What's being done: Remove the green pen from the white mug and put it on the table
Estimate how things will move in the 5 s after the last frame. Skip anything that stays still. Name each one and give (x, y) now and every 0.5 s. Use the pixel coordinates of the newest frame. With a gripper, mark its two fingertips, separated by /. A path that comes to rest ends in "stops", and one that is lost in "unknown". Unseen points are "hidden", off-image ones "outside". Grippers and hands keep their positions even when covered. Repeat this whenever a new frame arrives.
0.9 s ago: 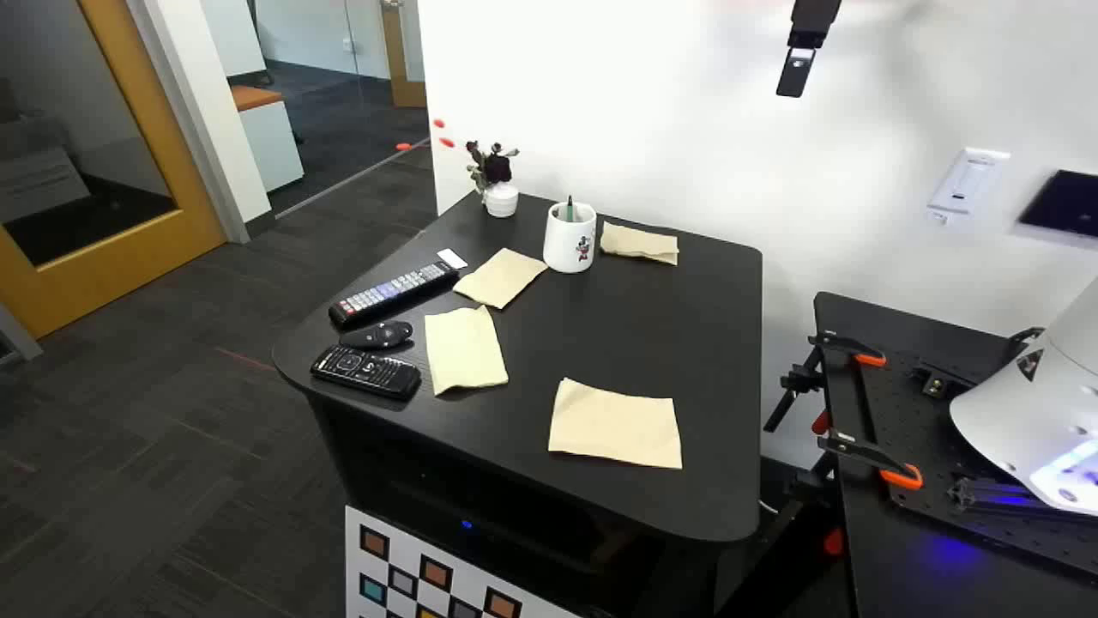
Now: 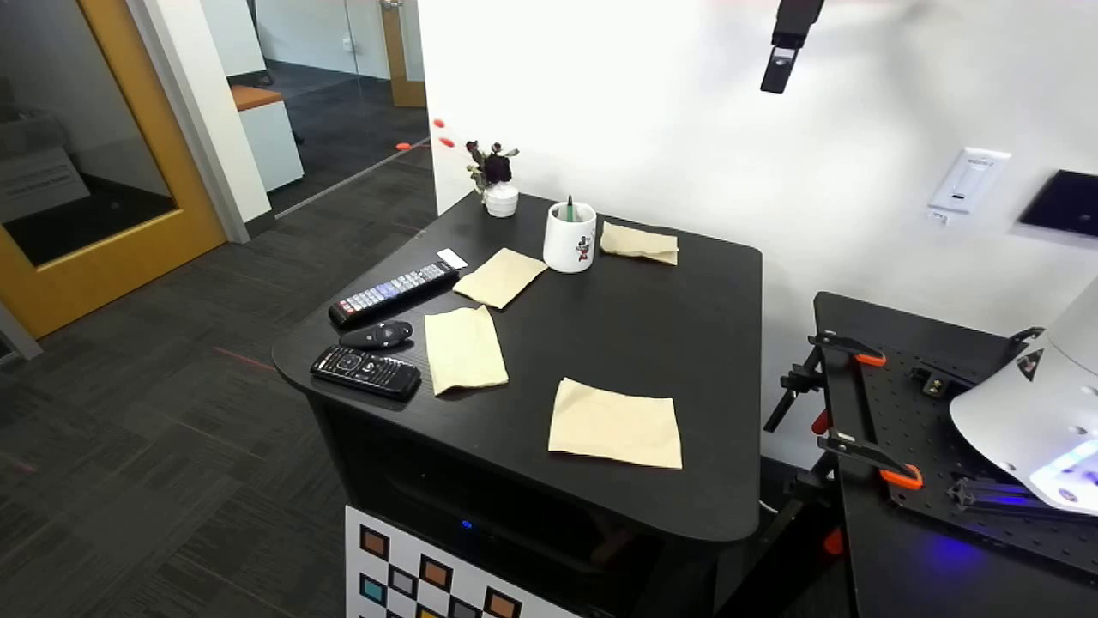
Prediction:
gripper: (774, 76)/(768, 90) (714, 80)/(691, 104) (675, 99)/(640, 123) (655, 117)/(612, 133) (649, 128)/(606, 143) (659, 123)/(613, 136) (651, 158)/(604, 167) (614, 182)/(568, 184) (598, 204)/(560, 204) (584, 207)/(559, 207) (583, 208)/(562, 208)

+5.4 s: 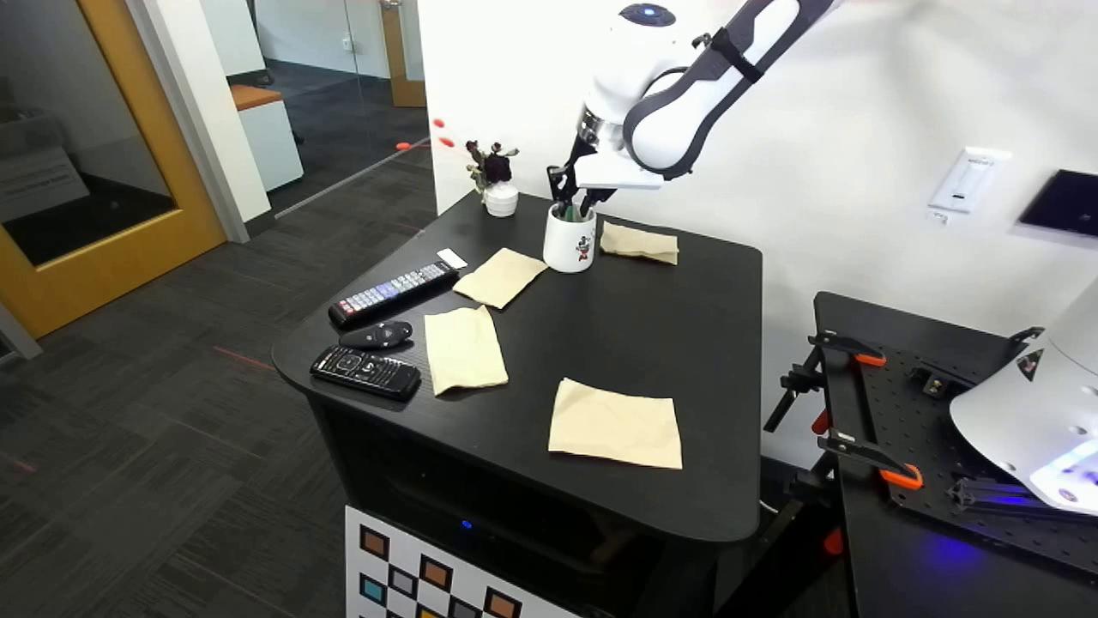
green pen: (570, 228) (570, 228) (570, 228) (561, 223) (548, 195) (539, 164) (550, 176) (594, 215) (632, 256) (630, 288) (627, 320)
gripper: (582, 212)/(562, 212) (578, 214)/(559, 214) (576, 220)/(567, 221) (564, 208)/(558, 208) (547, 179)/(542, 179) (539, 136)/(533, 136) (547, 137)/(541, 137) (584, 186)/(578, 185) (633, 235)/(627, 236) (641, 284)/(635, 287) (629, 304)/(624, 307)

